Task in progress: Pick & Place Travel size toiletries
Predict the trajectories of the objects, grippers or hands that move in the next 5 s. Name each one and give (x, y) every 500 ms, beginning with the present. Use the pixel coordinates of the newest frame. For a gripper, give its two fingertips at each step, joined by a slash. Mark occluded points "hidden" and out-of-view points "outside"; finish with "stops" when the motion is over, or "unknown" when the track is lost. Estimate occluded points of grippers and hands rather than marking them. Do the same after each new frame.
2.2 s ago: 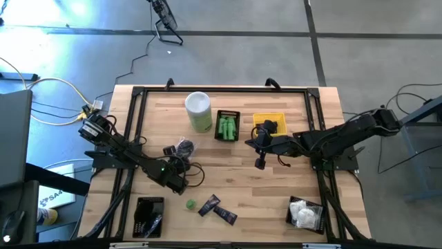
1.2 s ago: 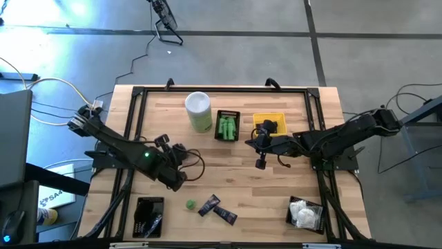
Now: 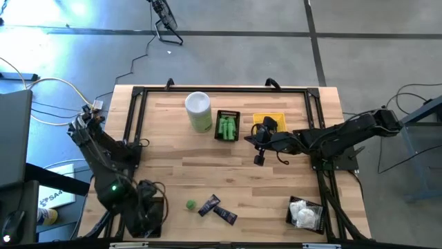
robot's left gripper: (146, 211)/(146, 211) (150, 216)/(150, 216) (156, 210)/(156, 210) (153, 210)/(153, 210) (150, 206)/(154, 210) (159, 196)/(161, 199) (182, 192)/(182, 192) (209, 179)/(209, 179) (217, 160)/(217, 160) (220, 152)/(220, 152) (221, 153)/(221, 153)

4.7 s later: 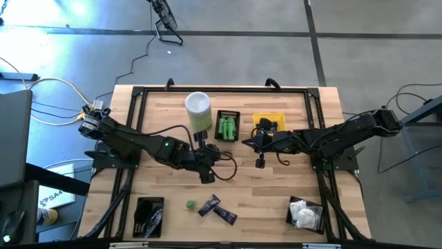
robot's left gripper: (220, 153)/(220, 153) (221, 156)/(221, 156) (219, 159)/(219, 159) (207, 163)/(207, 163) (191, 165)/(191, 165) (180, 162)/(180, 162) (180, 163)/(180, 163) (180, 162)/(180, 164) (182, 161)/(177, 172) (187, 177)/(181, 185) (189, 188)/(182, 195)
robot's right gripper: (242, 142)/(242, 142) (242, 142)/(242, 142) (242, 142)/(242, 142) (242, 142)/(242, 142) (240, 138)/(240, 137) (240, 130)/(240, 130) stops

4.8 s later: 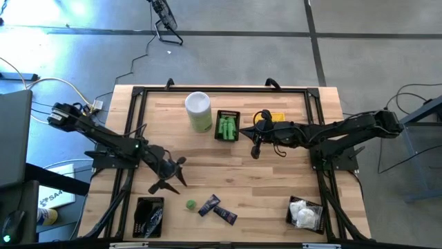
robot's left gripper: (186, 187)/(180, 194) (190, 194)/(183, 201) (193, 197)/(186, 204) (194, 204)/(187, 210) (194, 205)/(186, 212) (195, 206)/(188, 213) (195, 206)/(188, 213) (194, 207)/(188, 212) (193, 208)/(188, 212) (193, 208)/(189, 212) (196, 206)/(192, 210)

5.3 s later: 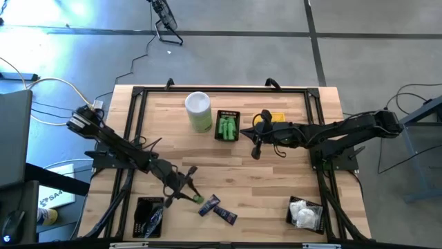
small green bottle: (198, 199) (208, 173) (215, 149) (221, 127) (223, 125) (224, 124) (224, 124) (224, 123) (224, 121) stops
robot's left gripper: (200, 198)/(197, 203) (208, 166)/(208, 171) (219, 141)/(221, 146) (220, 123)/(223, 126) (220, 123)/(223, 126) (220, 124)/(223, 127) (220, 124)/(223, 127) (220, 124)/(224, 127) (223, 126)/(226, 129) stops
robot's right gripper: (240, 131)/(240, 131) (241, 132)/(241, 132) (241, 132)/(241, 132) (241, 132)/(241, 132) (241, 132)/(241, 132) (239, 142)/(239, 142) (223, 146)/(223, 146) (217, 142)/(217, 142) (217, 135)/(217, 135) (219, 127)/(219, 127) (219, 130)/(219, 130)

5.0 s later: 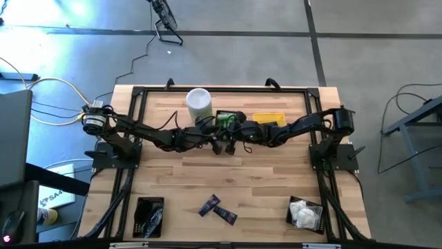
robot's left gripper: (224, 127)/(227, 131) (223, 136)/(225, 141) (218, 152)/(219, 158) (211, 167)/(211, 168) (198, 163)/(198, 163) (188, 166)/(188, 166) (187, 169)/(187, 169) stops
robot's right gripper: (219, 130)/(219, 130) (224, 135)/(224, 135) (225, 154)/(225, 154) (225, 161)/(225, 160) (225, 175)/(225, 175) (219, 192)/(219, 192) (220, 209)/(220, 209) (220, 211)/(220, 211) (219, 215)/(222, 202) stops

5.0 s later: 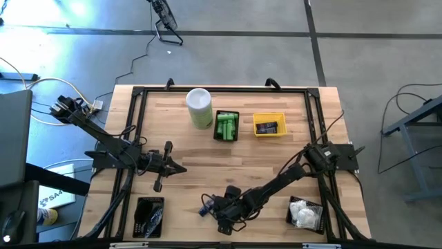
robot's right gripper: (219, 218)/(222, 204) (219, 217)/(222, 205) (220, 215)/(222, 207) (220, 215)/(222, 209) (222, 205)/(224, 199) (230, 184)/(233, 178) (243, 156)/(246, 151) (251, 129)/(253, 124) (263, 122)/(266, 118) (265, 120)/(269, 115) (262, 121)/(266, 114)

